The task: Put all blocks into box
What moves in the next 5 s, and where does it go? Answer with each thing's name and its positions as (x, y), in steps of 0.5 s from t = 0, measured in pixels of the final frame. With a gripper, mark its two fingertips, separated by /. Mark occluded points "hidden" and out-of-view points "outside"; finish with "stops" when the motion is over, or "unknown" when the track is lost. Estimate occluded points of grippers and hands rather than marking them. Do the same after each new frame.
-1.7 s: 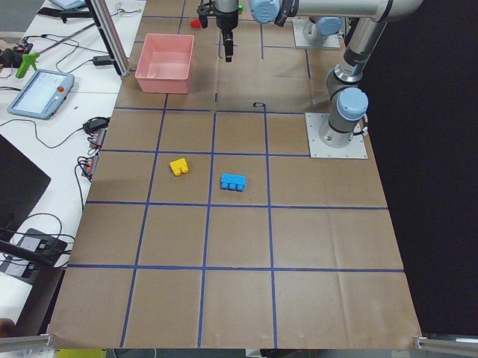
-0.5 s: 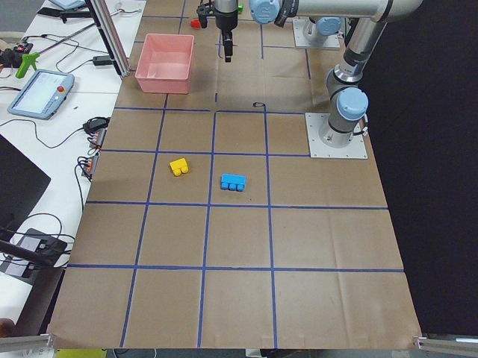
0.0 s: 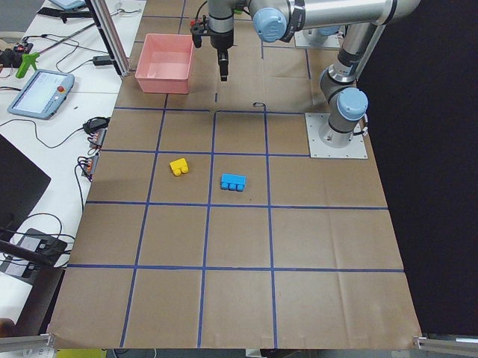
blue block: (233, 182) (233, 182) (233, 182) (233, 182) (233, 182) (233, 182) (233, 182) (233, 182) (234, 182) (224, 177) (209, 155)
robot's left gripper: (224, 81)/(223, 65) (230, 129)/(230, 110) (234, 167)/(237, 145) (227, 184)/(230, 163) (225, 191)/(228, 171) (224, 191)/(227, 172) (223, 190)/(227, 171) (228, 189)/(231, 170) (227, 189)/(230, 173) (221, 187)/(223, 175) (196, 164)/(199, 151)
robot's right gripper: outside outside outside outside outside outside (235, 4)/outside (237, 7)/(239, 0) (239, 9)/(241, 1) stops

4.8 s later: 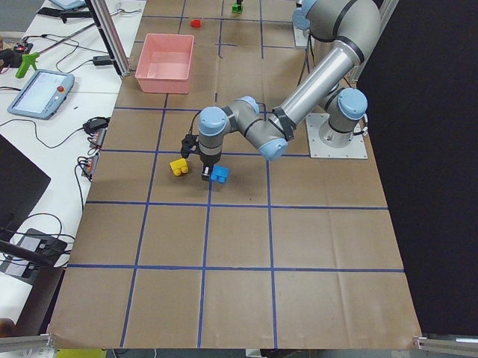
blue block: (217, 173) (198, 130) (179, 87) (165, 58) (163, 68) (162, 78) (162, 79) hidden hidden (162, 79) (162, 79)
green block: (237, 8) (237, 8) (237, 8) (237, 8) hidden hidden hidden hidden (156, 42) (157, 62) (158, 67)
robot's left gripper: (207, 179)/(211, 167) (180, 135)/(182, 122) (164, 77)/(164, 65) (159, 64)/(159, 54) (160, 70)/(159, 60) (159, 66)/(157, 52) (155, 64)/(155, 49) (156, 96)/(158, 78) (157, 134)/(158, 114) (168, 153)/(163, 135) (181, 169)/(174, 152)
robot's right gripper: (240, 10)/(242, 3) (241, 12)/(243, 4) (241, 12)/(243, 5) (242, 11)/(243, 6) (239, 6)/(241, 1) outside outside (173, 17)/(168, 13) (164, 45)/(159, 42) (165, 47)/(158, 42) (167, 38)/(159, 32)

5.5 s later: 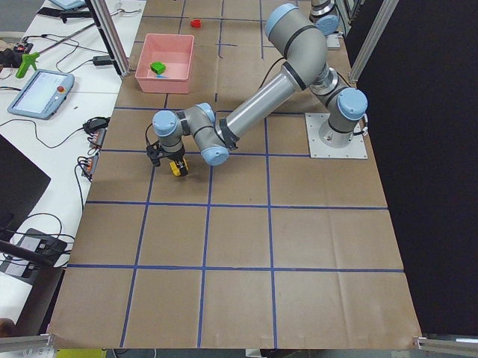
yellow block: (178, 166) (178, 166) (175, 157) (163, 126) (155, 99) (157, 83) (158, 68) (162, 68) (167, 71) stops
robot's left gripper: (184, 174)/(177, 157) (184, 174)/(177, 160) (182, 172)/(177, 161) (168, 152)/(164, 141) (156, 101)/(156, 89) (158, 76)/(160, 66) (160, 71)/(161, 62) (154, 67)/(156, 55) (153, 65)/(155, 52) (173, 65)/(173, 50) (205, 59)/(204, 44)
robot's right gripper: (174, 2)/outside outside (197, 16)/(196, 6) (203, 29)/(202, 20) (198, 27)/(198, 18) (197, 29)/(197, 20) (199, 30)/(199, 22) (202, 30)/(201, 24) (202, 28)/(201, 25) (198, 23)/(198, 20) (179, 11)/(178, 8)

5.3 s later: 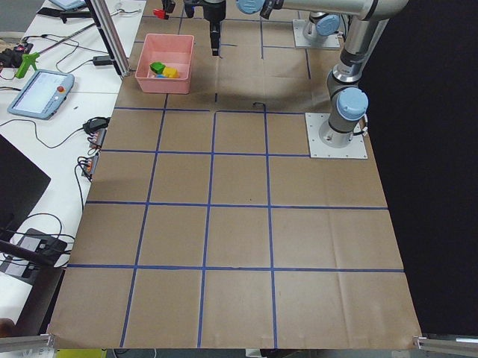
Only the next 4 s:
red block: (160, 13) (160, 37) (162, 47) (165, 57) (167, 66) stops
robot's right gripper: (167, 19)/(166, 16) (166, 44)/(165, 41) (166, 46)/(164, 40) (170, 35)/(168, 27) outside outside outside outside outside

